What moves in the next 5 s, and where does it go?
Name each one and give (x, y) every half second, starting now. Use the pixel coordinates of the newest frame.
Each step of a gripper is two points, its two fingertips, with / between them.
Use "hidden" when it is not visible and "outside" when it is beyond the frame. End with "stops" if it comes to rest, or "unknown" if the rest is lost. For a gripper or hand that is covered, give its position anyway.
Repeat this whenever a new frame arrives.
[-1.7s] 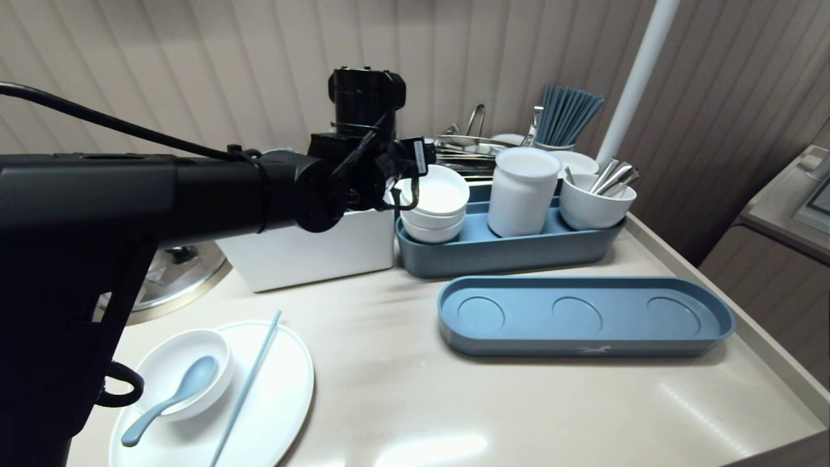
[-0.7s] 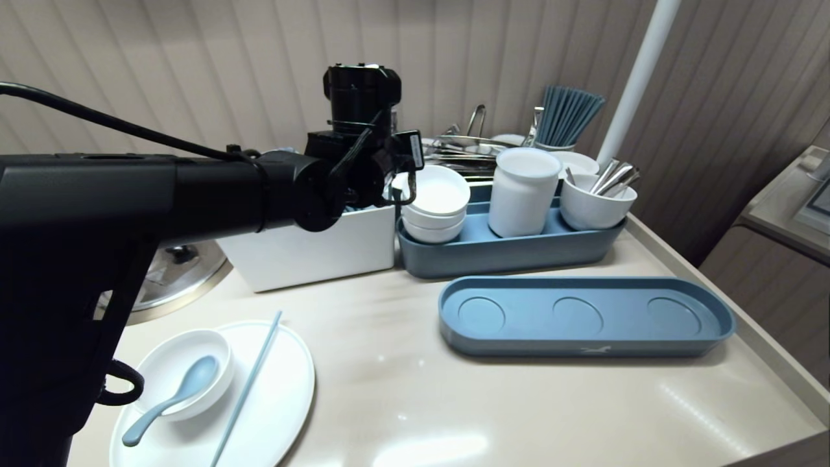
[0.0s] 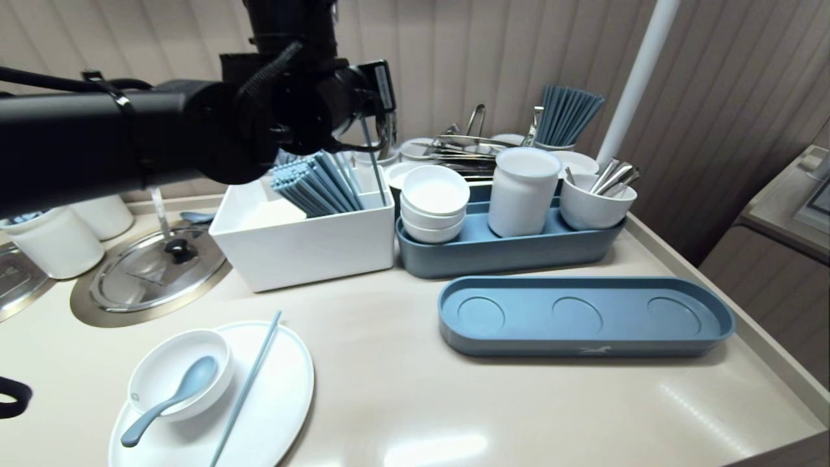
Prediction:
blue chopstick: (375, 166) (312, 162) (249, 158) (247, 236) (244, 314) (246, 372) (253, 384) (250, 386) (249, 390) (259, 391) (266, 390)
robot's left gripper: (359, 86)/(366, 84) (282, 8)/(291, 6) (237, 46)/(247, 46) (224, 210)/(231, 212) (261, 286)/(268, 286) (284, 307)/(289, 308) (294, 305)/(300, 306) (293, 313)/(298, 313) (292, 315)/(298, 315) (278, 310)/(309, 313) (294, 295)/(295, 295)

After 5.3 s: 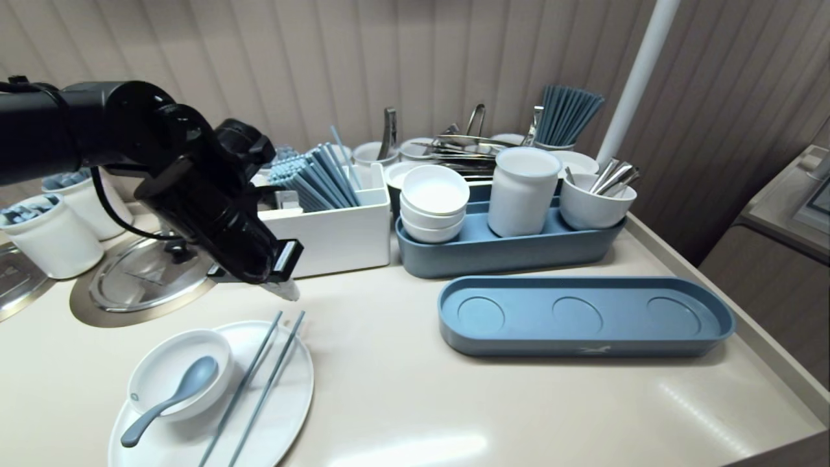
blue chopstick: (266, 390) (266, 390) (266, 390) (273, 384) (293, 364) (313, 344) (372, 342) (399, 341) stops
blue chopstick: (239, 390) (239, 390) (239, 390) (246, 384) (267, 364) (289, 344) (347, 342) (376, 341) stops
white utensil box: (303, 223) (303, 223) (303, 223) (309, 220) (326, 211) (343, 202) (389, 200) (412, 198) stops
blue soup spoon: (174, 397) (174, 397) (174, 397) (184, 388) (213, 362) (242, 335) (305, 335) (336, 332) stops
small white bowl: (182, 374) (182, 374) (182, 374) (191, 366) (218, 343) (246, 321) (306, 318) (337, 317) stops
robot's left gripper: (295, 297)/(297, 297) (276, 279)/(278, 279) (269, 233)/(271, 233) (252, 209)/(255, 209) (249, 208)/(251, 208) (249, 208)/(251, 208) (255, 213)/(257, 213) (281, 245)/(284, 245) (294, 304)/(296, 304) (306, 345)/(308, 345) (323, 341)/(340, 342)

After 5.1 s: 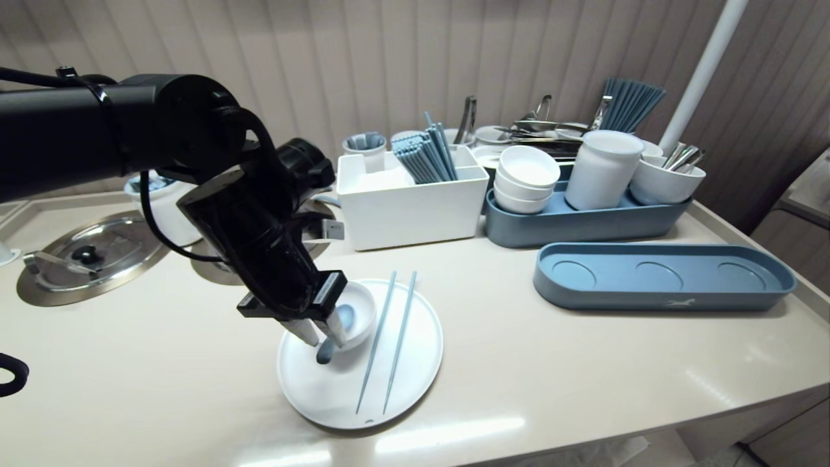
robot's left gripper: (320, 341)/(343, 343) (298, 356)/(349, 358) (305, 368)/(365, 370) (308, 368)/(371, 370) (306, 365)/(371, 367) (305, 365)/(371, 366) (303, 365)/(368, 367) (304, 360)/(369, 362) (301, 356)/(366, 359) (300, 354)/(366, 358) (313, 355)/(349, 357)

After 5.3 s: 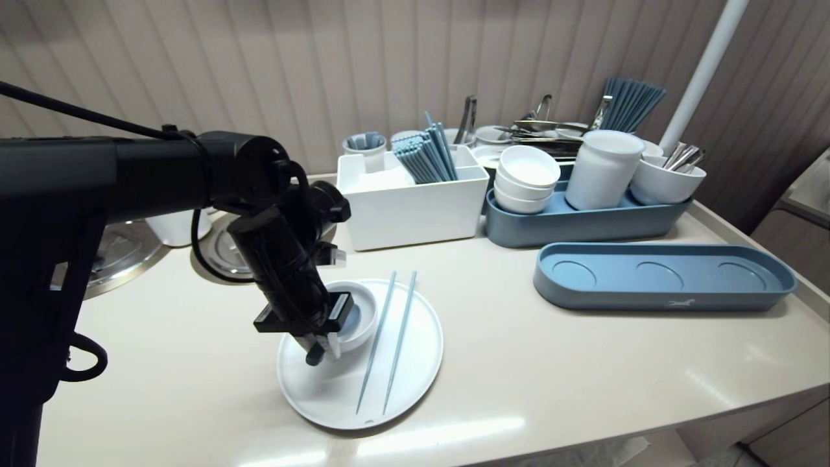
blue chopstick: (399, 341) (399, 341) (399, 341) (382, 341) (338, 340) (272, 342) (210, 342) (172, 341) (165, 341) stops
blue chopstick: (376, 341) (376, 341) (376, 341) (359, 341) (315, 340) (250, 341) (189, 340) (151, 341) (144, 341) stops
white utensil box: (412, 198) (412, 198) (412, 198) (400, 198) (367, 198) (315, 199) (265, 201) (233, 202) stops
blue soup spoon: (335, 332) (331, 298) (327, 264) (323, 250) (320, 249) (320, 248) (337, 252) (360, 261) (368, 280) stops
small white bowl: (338, 317) (338, 317) (337, 317) (320, 316) (276, 315) (209, 315) (146, 315) (107, 316) (100, 317) stops
robot's left gripper: (325, 356)/(335, 357) (323, 345)/(333, 346) (322, 291)/(333, 291) (314, 279)/(325, 279) (314, 277)/(326, 276) (315, 278)/(327, 278) (329, 283)/(340, 282) (357, 288)/(367, 288) (364, 306)/(374, 306) (355, 311)/(365, 311) (346, 310)/(370, 310)

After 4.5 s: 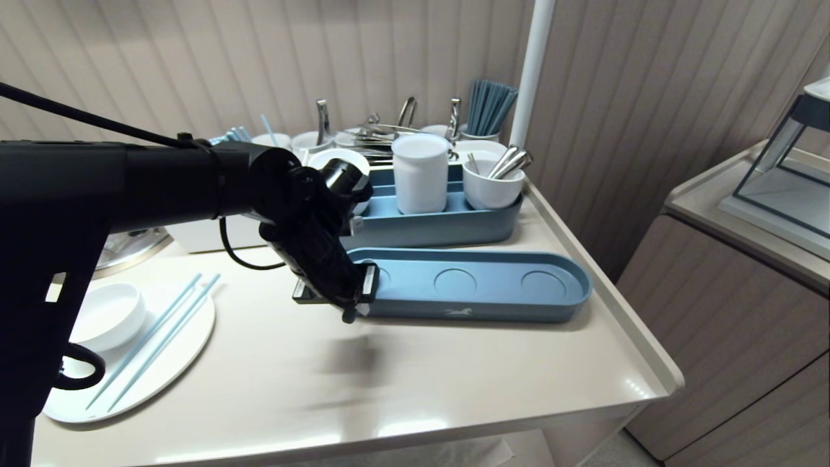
blue chopstick: (165, 341) (165, 341) (165, 341) (165, 341) (165, 341) (165, 341) (165, 341) (165, 341) (177, 340) (199, 340) (262, 342)
blue chopstick: (144, 341) (144, 341) (144, 341) (144, 341) (144, 341) (144, 341) (144, 341) (144, 341) (156, 340) (178, 340) (239, 342)
white utensil box: (227, 202) (227, 202) (227, 202) (227, 202) (227, 202) (227, 202) (227, 202) (227, 202) (237, 202) (255, 201) (304, 200)
blue soup spoon: (362, 285) (363, 282) (364, 279) (363, 279) (363, 279) (363, 279) (363, 279) (363, 279) (376, 279) (398, 279) (455, 279)
small white bowl: (100, 317) (100, 317) (100, 317) (100, 317) (100, 317) (100, 317) (100, 317) (100, 317) (112, 317) (134, 317) (196, 318)
robot's left gripper: (355, 310)/(364, 310) (345, 311)/(372, 310) (328, 291)/(378, 289) (306, 278)/(369, 275) (292, 275)/(361, 275) (289, 269)/(343, 269) (311, 263)/(313, 263) (306, 267)/(308, 267) (298, 270)/(301, 270) stops

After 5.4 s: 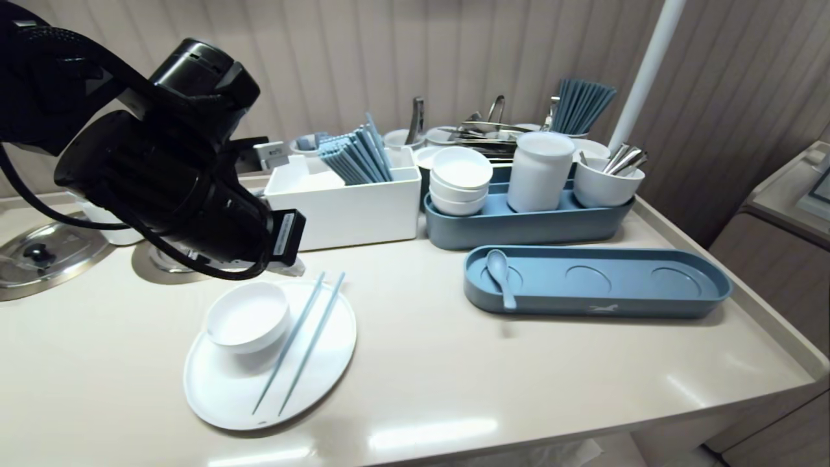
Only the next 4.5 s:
blue chopstick: (313, 342) (337, 346) (342, 346) (342, 346) (342, 346) (342, 346) (342, 346) (341, 356) (340, 373) (339, 389)
blue chopstick: (289, 342) (314, 346) (319, 346) (319, 346) (319, 346) (319, 346) (319, 346) (318, 356) (315, 372) (313, 388)
white utensil box: (344, 200) (363, 201) (367, 201) (367, 201) (367, 201) (367, 201) (367, 201) (367, 205) (367, 213) (367, 220)
blue soup spoon: (502, 278) (525, 279) (530, 279) (530, 279) (530, 279) (530, 279) (530, 279) (535, 287) (541, 301) (548, 316)
small white bowl: (248, 318) (273, 321) (278, 322) (278, 322) (278, 322) (274, 322) (279, 300) (303, 282) (337, 273) (371, 265)
robot's left gripper: (299, 271)/(302, 271) (302, 273)/(304, 273) (306, 297)/(312, 297) (294, 312)/(335, 314) (298, 323)/(339, 326) (316, 327)/(318, 327) (312, 302)/(315, 302) (366, 272)/(369, 272) (414, 271)/(417, 272) (411, 269)/(414, 270)

